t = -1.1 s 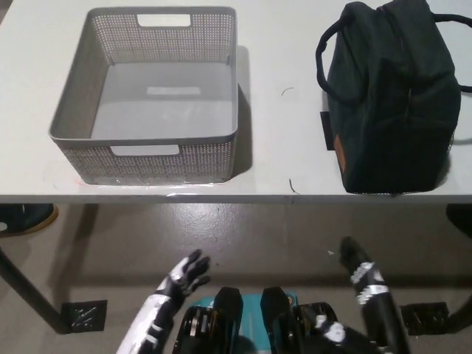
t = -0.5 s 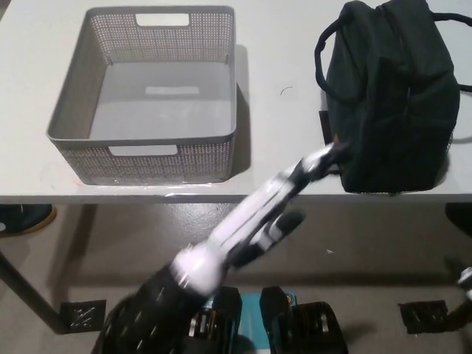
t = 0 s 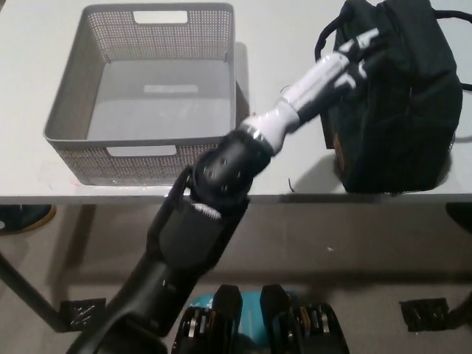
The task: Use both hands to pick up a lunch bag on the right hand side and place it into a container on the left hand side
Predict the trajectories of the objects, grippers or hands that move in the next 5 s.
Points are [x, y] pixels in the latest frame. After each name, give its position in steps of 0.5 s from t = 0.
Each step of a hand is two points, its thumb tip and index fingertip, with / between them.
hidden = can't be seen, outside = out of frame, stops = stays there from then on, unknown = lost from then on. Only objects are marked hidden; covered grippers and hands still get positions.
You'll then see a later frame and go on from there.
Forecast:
black lunch bag: [393, 94] [393, 94] [393, 94] [387, 90] [362, 84] [351, 84] [361, 76] [383, 33] [357, 13] [290, 4] [208, 1]
left hand: [383, 57]/[390, 29] [369, 22]/[363, 10] [360, 39]/[353, 30] [347, 70]/[342, 70] [324, 77]/[323, 78] [317, 76]/[317, 78] [327, 58]/[328, 65] [348, 16]/[348, 20] outside outside outside
right hand: outside outside outside [451, 92]/[448, 84] [416, 90]/[410, 83] [399, 92]/[397, 85] [408, 80]/[410, 74] [439, 38]/[441, 29] outside outside outside

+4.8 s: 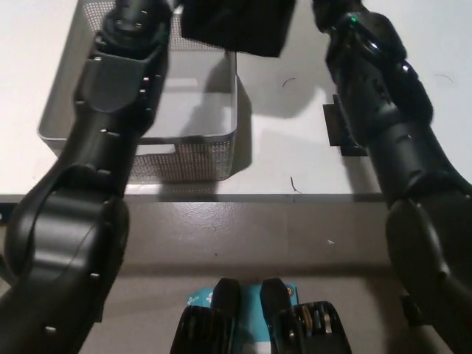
black lunch bag: [245, 1] [166, 1] [122, 10] [115, 17] [106, 39] [116, 57] [115, 62] [115, 64] [117, 65] [118, 65] [121, 65]
left hand: outside outside outside outside outside outside outside outside [52, 122]/[41, 82] [99, 214]/[85, 181] [139, 281]/[127, 251]
right hand: outside outside [151, 0]/[164, 0] [148, 1]/[166, 0] outside outside outside outside [356, 103]/[420, 49] [364, 259]/[424, 182] [288, 323]/[327, 257]

